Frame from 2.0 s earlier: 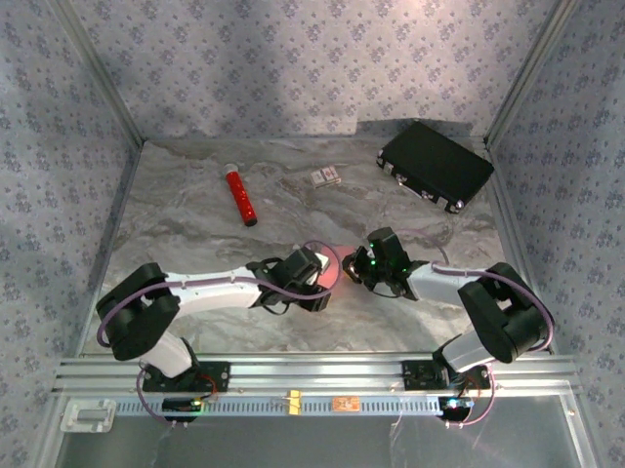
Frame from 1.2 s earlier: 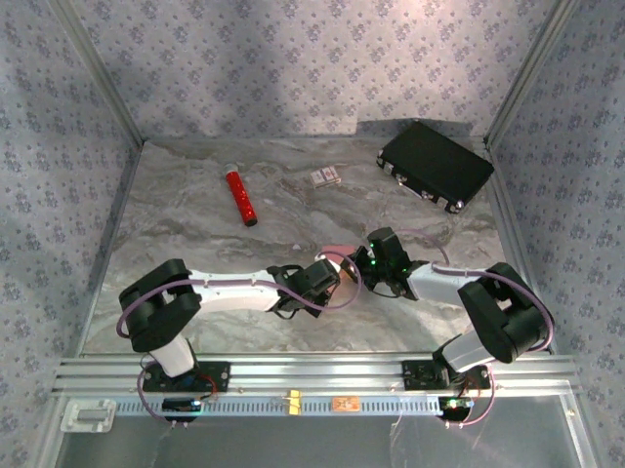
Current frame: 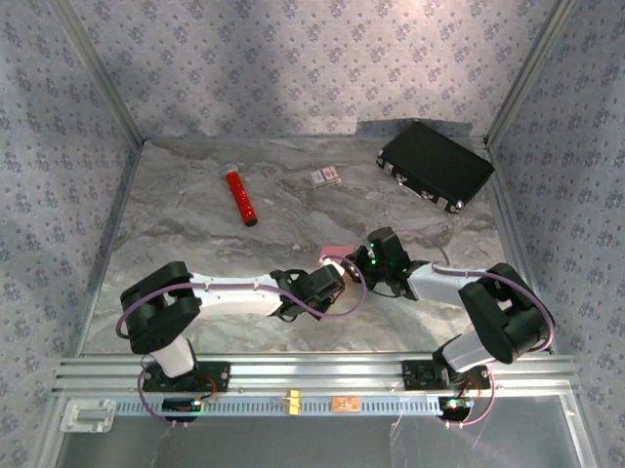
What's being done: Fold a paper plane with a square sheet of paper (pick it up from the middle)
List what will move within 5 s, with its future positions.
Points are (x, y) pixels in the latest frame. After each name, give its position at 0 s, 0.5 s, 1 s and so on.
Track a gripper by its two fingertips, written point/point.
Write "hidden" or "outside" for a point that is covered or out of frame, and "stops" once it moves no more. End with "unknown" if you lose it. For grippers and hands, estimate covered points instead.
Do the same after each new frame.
robot's left gripper: (315, 291)/(325, 298) (318, 292)/(325, 297) (319, 292)/(325, 297) (319, 291)/(323, 295) (318, 291)/(323, 295) (319, 293)/(320, 293) (311, 293)/(311, 293) (316, 297)/(316, 297) (320, 298)/(320, 298) stops
robot's right gripper: (341, 266)/(341, 267) (341, 266)/(341, 267) (341, 265)/(341, 266) (341, 265)/(341, 265) (341, 265)/(341, 265) (340, 263)/(343, 266) (360, 255)/(368, 265) (366, 263)/(374, 273) (362, 263)/(371, 270) (339, 272)/(344, 274) (326, 271)/(329, 272)

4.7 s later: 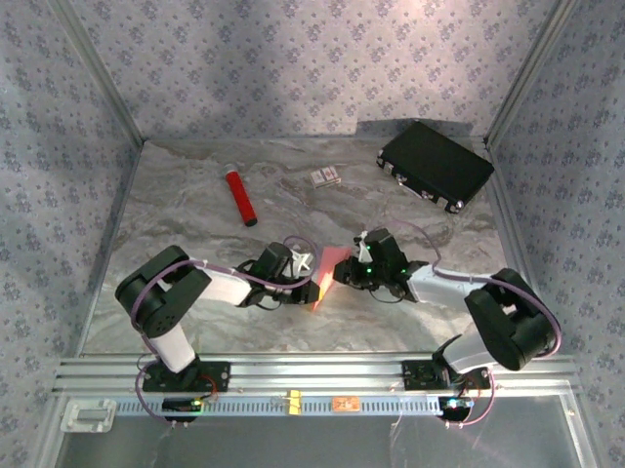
robot's left gripper: (322, 297)/(322, 297) (321, 296)/(321, 296) (321, 296)/(321, 296) (321, 296)/(321, 296) (321, 295)/(321, 295) (321, 295)/(322, 295) (319, 297)/(319, 297) (316, 304)/(317, 303) (316, 306)/(316, 306) stops

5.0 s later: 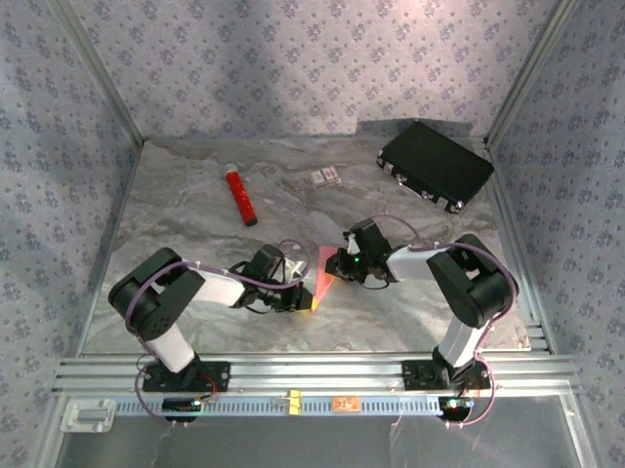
robot's left gripper: (314, 308)/(315, 308) (312, 312)/(312, 312) (308, 306)/(308, 306) (325, 288)/(325, 288) (332, 285)/(332, 285) (327, 297)/(327, 297) (321, 304)/(321, 304) (309, 319)/(309, 319) (316, 290)/(316, 290) (326, 285)/(326, 285) (324, 286)/(324, 286)

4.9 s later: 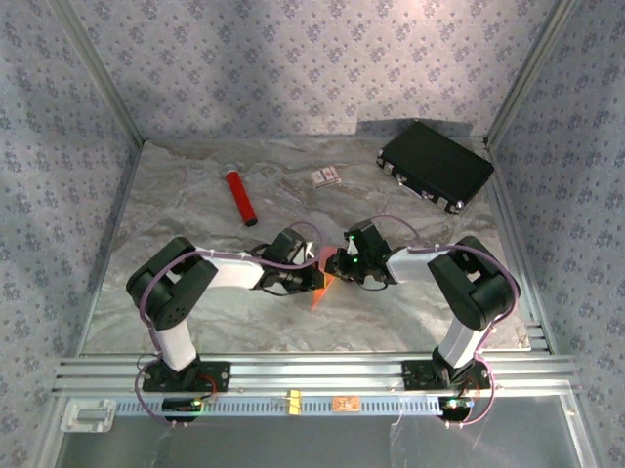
robot's left gripper: (324, 286)/(324, 286) (321, 296)/(321, 296) (321, 297)/(321, 297) (320, 298)/(320, 298) (320, 298)/(320, 298) (320, 298)/(320, 298) (320, 297)/(320, 297) (320, 297)/(320, 297) (320, 297)/(320, 297) (319, 298)/(319, 298) (312, 299)/(314, 298)
robot's right gripper: (326, 270)/(329, 272) (338, 262)/(342, 264) (328, 276)/(330, 277) (330, 277)/(333, 278) (346, 264)/(348, 266) (352, 252)/(355, 253) (328, 278)/(329, 279) (325, 289)/(325, 289) (334, 281)/(334, 281) (341, 274)/(341, 274) (341, 274)/(341, 274)

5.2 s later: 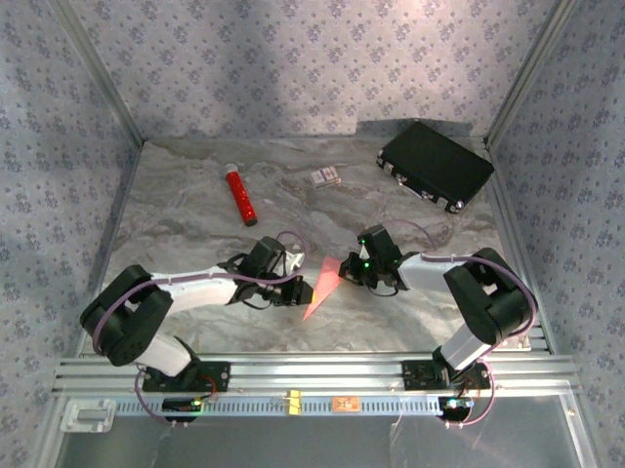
robot's right gripper: (341, 274)/(341, 274) (341, 274)/(341, 274) (341, 274)/(341, 274) (329, 272)/(330, 272) (318, 294)/(318, 294) (325, 292)/(325, 292) (318, 299)/(318, 299) (327, 288)/(327, 288) (350, 263)/(350, 263) (356, 265)/(360, 267) (355, 282)/(363, 285)

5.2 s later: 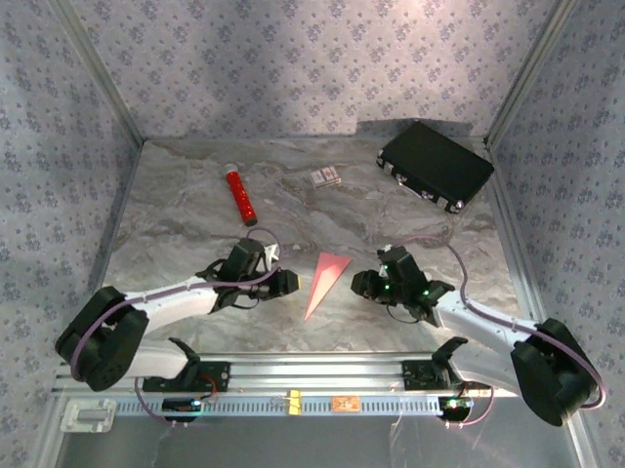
pink folded paper: (324, 278) (324, 278) (325, 278) (327, 277) (328, 278) (301, 263) (286, 265) (288, 268) stops
robot's left gripper: (294, 288)/(300, 286) (300, 298)/(307, 296) (305, 297)/(311, 295) (314, 297)/(318, 296) (320, 301)/(321, 301) (296, 279)/(296, 279) (282, 290)/(282, 290) stops
robot's right gripper: (353, 284)/(361, 287) (340, 285)/(348, 287) (331, 288)/(339, 290) (329, 291)/(336, 293) (329, 293)/(335, 295) (341, 285)/(348, 287) stops

